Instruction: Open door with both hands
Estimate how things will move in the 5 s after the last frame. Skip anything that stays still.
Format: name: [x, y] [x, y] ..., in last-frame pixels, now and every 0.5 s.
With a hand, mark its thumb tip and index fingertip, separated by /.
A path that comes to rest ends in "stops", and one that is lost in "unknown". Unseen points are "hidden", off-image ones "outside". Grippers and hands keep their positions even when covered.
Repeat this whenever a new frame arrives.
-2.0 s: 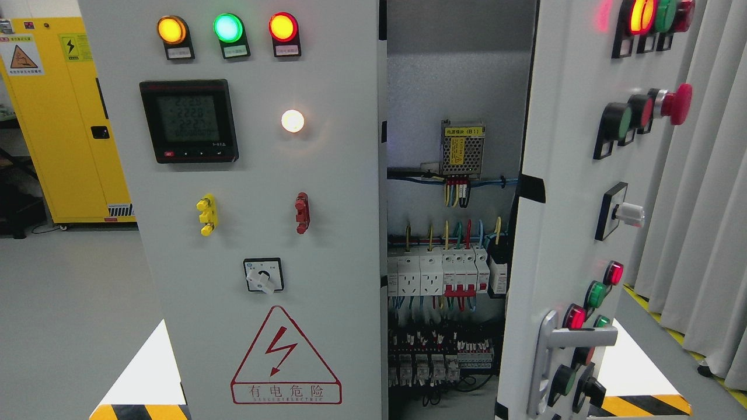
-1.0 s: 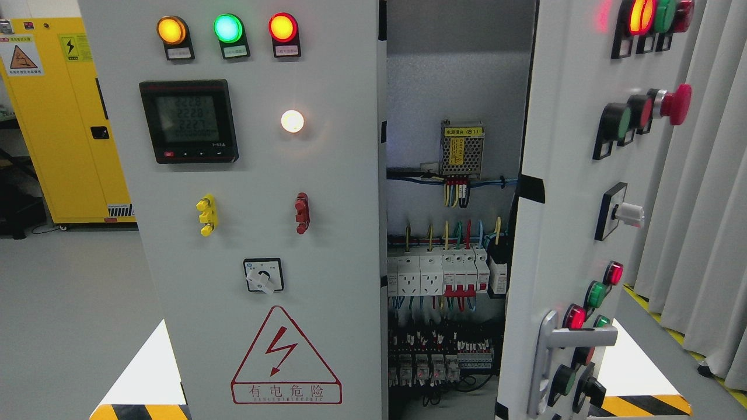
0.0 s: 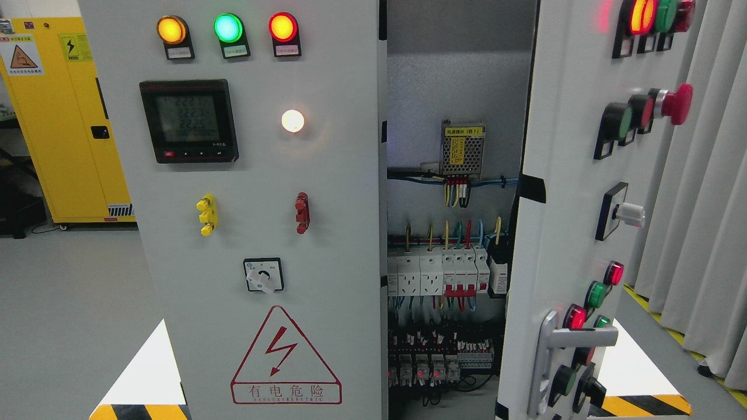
grey cabinet door with handle and push buttons: [586, 224] [586, 224] [586, 224] [586, 224] [586, 224] [586, 224] [586, 224] [586, 224] [600, 224] [636, 225] [669, 226]
left robot hand: outside outside outside outside outside [290, 230]/[411, 252] [377, 196]/[481, 229] [442, 176]/[541, 217] [493, 165]/[590, 210] [539, 156]/[645, 206] [587, 151]/[697, 207]

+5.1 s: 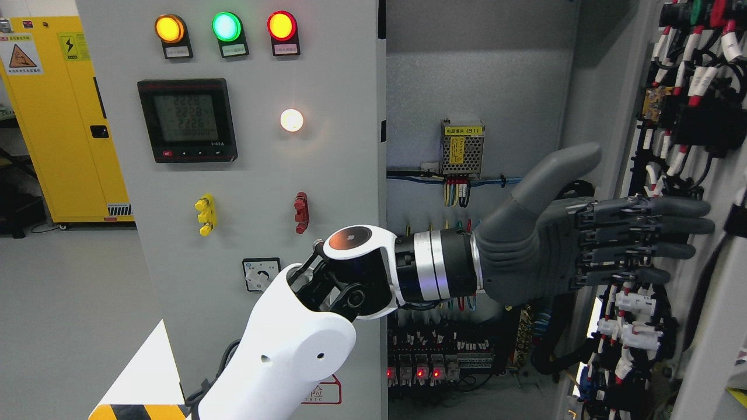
grey cabinet door with handle and push buttons: [676, 226] [683, 228] [687, 230] stops
left robot hand: [598, 150]/[708, 208] [665, 160]/[741, 217] [713, 172]/[746, 228] [741, 175]/[746, 233] [746, 183]/[746, 240] [746, 190]/[746, 249] [664, 211]/[732, 263] [520, 297]/[595, 323] outside outside outside

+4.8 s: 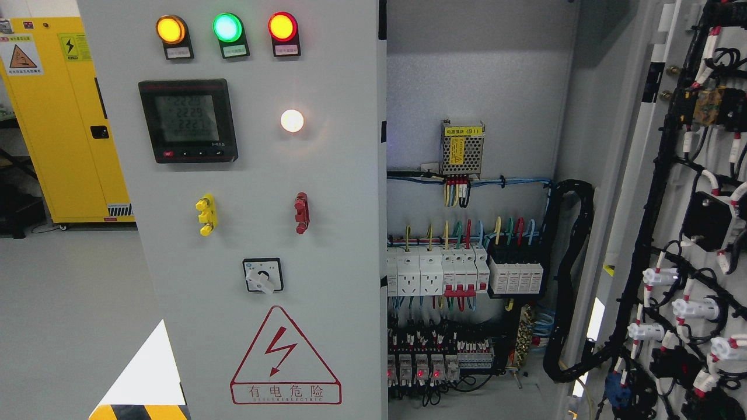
right robot hand: outside outside outside outside outside outside [479, 419]/[454, 393] [463, 336]/[437, 304] [450, 265]/[424, 234] [441, 231]/[416, 211] [433, 213]/[409, 199]

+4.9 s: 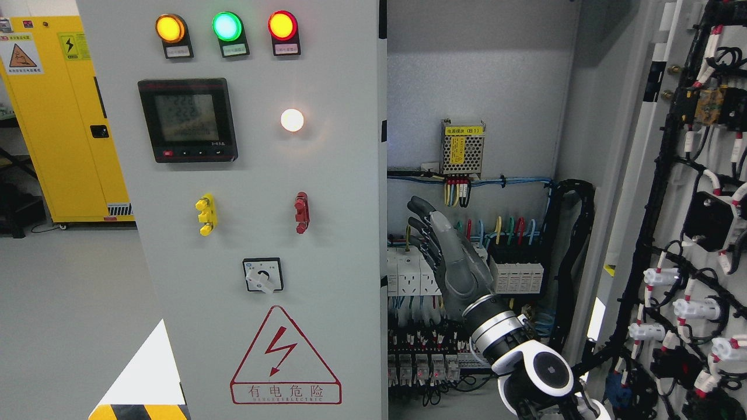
grey cabinet door with meter and warning sign: [257, 212] [257, 212] [257, 212] [257, 212] [257, 212] [256, 212] [256, 212] [254, 212] [252, 214] [211, 220] [107, 233]
right robot hand: [434, 215]/[411, 201] [428, 205]/[401, 192] [424, 198]/[393, 188] [424, 190]/[384, 184] [419, 187]/[373, 183] [413, 186]/[365, 183] [412, 185]/[360, 183] [412, 184]/[358, 183] [411, 181]/[354, 181] [414, 185]/[355, 184] [402, 219]/[340, 214]

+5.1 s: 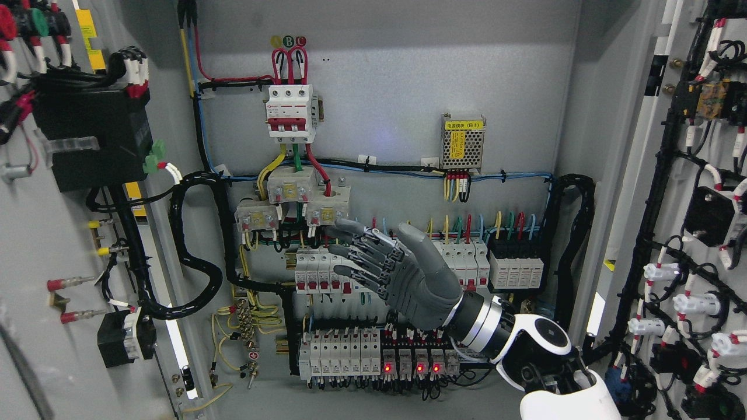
right robot hand: [399, 228]/[336, 222] [351, 294]/[284, 286] [291, 359]/[223, 354] [229, 407]/[160, 407] outside outside outside outside [271, 412]/[210, 419] outside outside

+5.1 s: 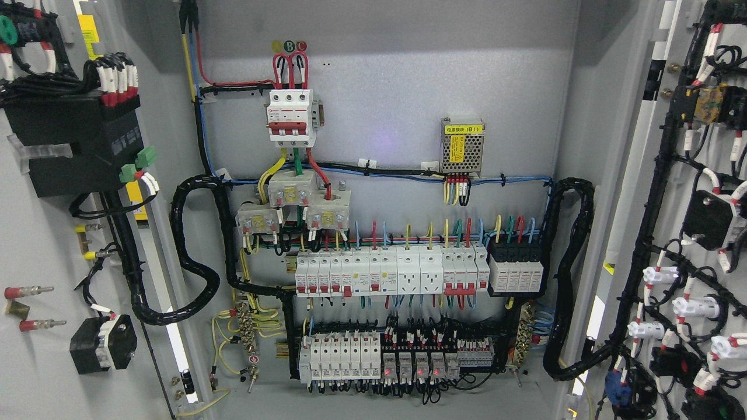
grey cabinet door with meter and warning sign: [76, 241] [76, 242] [76, 243] [74, 243] [73, 243] [70, 243] [65, 243] [62, 242] [58, 241] stops
right robot hand: outside outside [598, 419]/[567, 400] [610, 413]/[582, 393] [625, 404]/[600, 383] [643, 392]/[619, 371] [667, 382]/[640, 366] [678, 392]/[649, 377] outside outside outside

